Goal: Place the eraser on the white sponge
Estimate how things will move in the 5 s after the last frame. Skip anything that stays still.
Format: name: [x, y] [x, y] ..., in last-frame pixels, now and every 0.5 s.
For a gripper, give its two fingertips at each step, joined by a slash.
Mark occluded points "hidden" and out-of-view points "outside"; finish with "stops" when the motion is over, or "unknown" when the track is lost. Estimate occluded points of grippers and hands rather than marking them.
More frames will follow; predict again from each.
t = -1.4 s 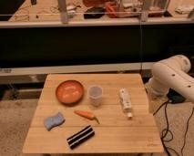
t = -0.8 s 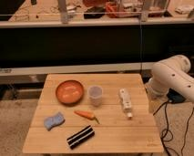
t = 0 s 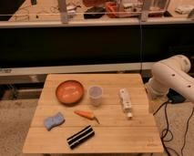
robot's right gripper: [151, 112]/[145, 90] [144, 114]/[138, 91] [136, 116]/[128, 94] [131, 120]/[121, 98] [126, 124]/[114, 102] [117, 131]/[104, 109] [107, 136]/[94, 115] [99, 140]/[86, 120] [96, 142]/[82, 123] [94, 144]/[79, 126] [92, 147]/[77, 129]

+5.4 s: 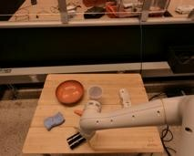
robot's right gripper: [91, 147]/[75, 130] [89, 147]/[74, 130] [88, 147]/[72, 131] [87, 147]/[71, 131] [86, 147]/[70, 131] [85, 147]/[69, 131] [83, 147]/[68, 131] [83, 146]/[67, 131] [82, 146]/[66, 130] [80, 146]/[65, 131] [79, 146]/[64, 131]

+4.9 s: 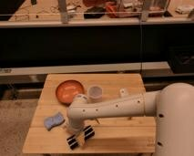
black eraser with white stripes: [81, 137] [81, 137] [81, 137] [80, 137] [80, 137] [78, 136] [76, 135] [76, 135] [76, 135] [75, 134] [74, 133]
robot's right gripper: [80, 146]/[64, 131] [78, 146]/[63, 131] [77, 146]/[62, 131] [76, 147]/[61, 132] [75, 147]/[60, 133] [71, 145]/[63, 137] [67, 142]/[66, 141] [67, 142]/[66, 141] [66, 141]/[65, 140] [67, 143]/[62, 138] [72, 147]/[57, 132]

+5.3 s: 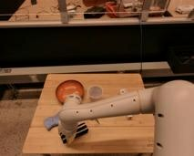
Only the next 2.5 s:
robot's right gripper: [73, 147]/[57, 131] [70, 144]/[58, 131] [73, 145]/[57, 129] stops

